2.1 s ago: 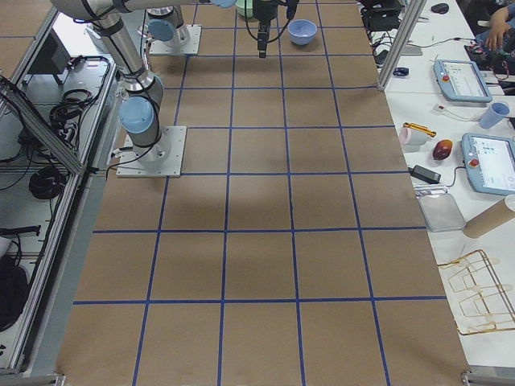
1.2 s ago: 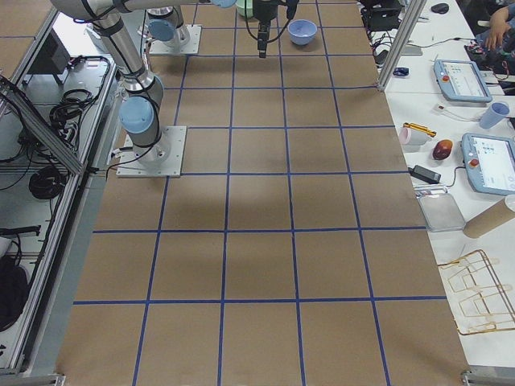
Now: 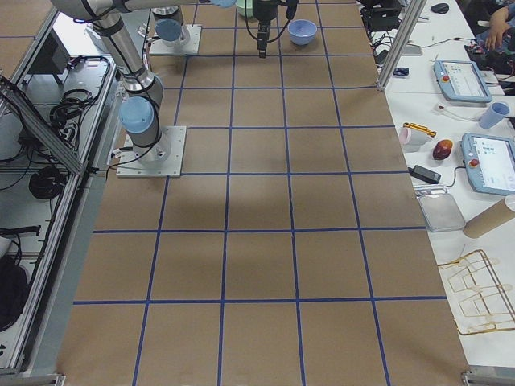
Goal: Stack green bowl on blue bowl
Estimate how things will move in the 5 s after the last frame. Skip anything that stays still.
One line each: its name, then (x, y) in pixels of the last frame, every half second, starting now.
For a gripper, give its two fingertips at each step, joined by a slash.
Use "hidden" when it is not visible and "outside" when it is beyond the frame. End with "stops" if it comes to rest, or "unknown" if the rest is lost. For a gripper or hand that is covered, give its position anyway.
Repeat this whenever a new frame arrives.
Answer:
robot's left gripper: outside outside outside outside outside (251, 0)/(249, 6) (248, 4)/(247, 9) (247, 6)/(246, 10) (247, 7)/(246, 11) (247, 10)/(246, 12) (247, 11)/(247, 12)

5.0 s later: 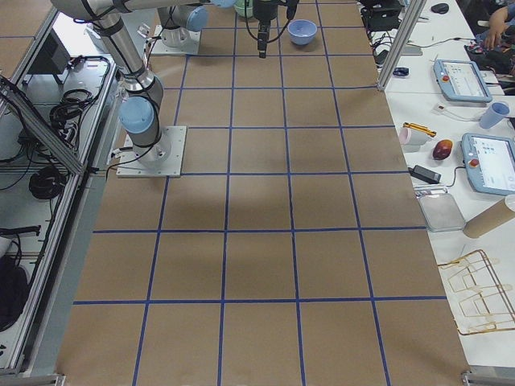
green bowl: (247, 7) (247, 7) (247, 7) (247, 6) (249, 0) hidden hidden (290, 7) (298, 10) (304, 13) (305, 16)
robot's left gripper: (247, 11)/(247, 12) (247, 11)/(246, 11) (247, 10)/(246, 11) (248, 9)/(248, 9) (254, 3)/(254, 3) (264, 3)/(264, 3) (276, 6)/(275, 6) (289, 12)/(289, 12) (297, 15)/(297, 15) (299, 16)/(299, 17) (301, 18)/(301, 19)

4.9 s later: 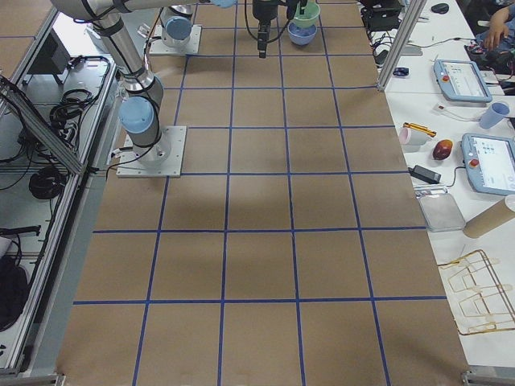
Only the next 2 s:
green bowl: (305, 14) (305, 19) (304, 24) (303, 28) (303, 28)
robot's left gripper: (300, 18)/(301, 18) (301, 19)/(301, 19) (299, 16)/(302, 19) (299, 3)/(301, 10) outside

